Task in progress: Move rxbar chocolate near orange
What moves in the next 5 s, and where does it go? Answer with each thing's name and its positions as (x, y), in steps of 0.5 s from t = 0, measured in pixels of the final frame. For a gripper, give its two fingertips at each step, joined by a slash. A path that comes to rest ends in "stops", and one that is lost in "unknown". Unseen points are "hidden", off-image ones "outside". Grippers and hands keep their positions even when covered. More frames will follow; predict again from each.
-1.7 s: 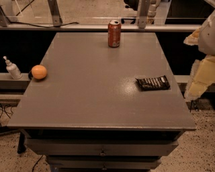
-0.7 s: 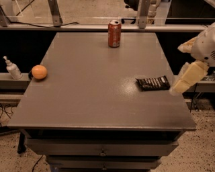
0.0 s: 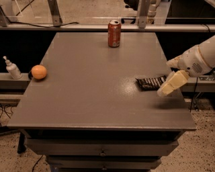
black rxbar chocolate bar: (153, 83) (153, 83) (153, 83) (154, 81) (154, 78) (155, 76) (159, 62) (160, 47) (148, 44) (133, 42) (113, 43)
robot gripper with yellow fingers: (159, 93)/(167, 63) (156, 92)/(164, 66) (153, 90)/(161, 69) (154, 86)/(160, 69) (155, 82)/(159, 70) (155, 80)/(158, 70) (160, 66)/(164, 56) (160, 51)/(166, 40) (148, 48)/(155, 37) (133, 45)/(140, 34) (113, 46)/(120, 35)

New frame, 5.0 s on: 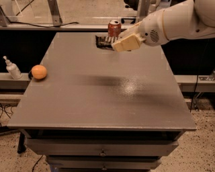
black rxbar chocolate bar: (113, 43) (102, 46) (92, 52) (84, 59) (79, 64) (71, 67) (62, 71) (58, 73) (62, 71) (64, 70) (63, 71)
robot gripper with yellow fingers: (113, 46)/(120, 35) (102, 49)/(109, 38) (92, 55)/(99, 44) (84, 62)/(90, 51) (78, 67)/(84, 56) (70, 71)/(76, 60) (61, 74)/(68, 63) (57, 76)/(64, 65) (61, 74)/(68, 63) (63, 73)/(70, 62) (62, 74)/(68, 64)

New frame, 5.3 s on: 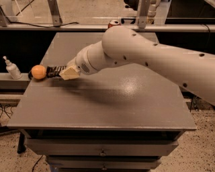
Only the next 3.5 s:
black rxbar chocolate bar: (62, 72) (64, 74) (67, 76) (68, 78) stops
robot gripper with yellow fingers: (61, 75)/(68, 64) (59, 78)/(71, 62) (58, 81)/(75, 59) (57, 83)/(78, 55) (66, 71)/(92, 35) (76, 57)/(105, 15) (81, 55)/(109, 12) (106, 41)/(132, 3)

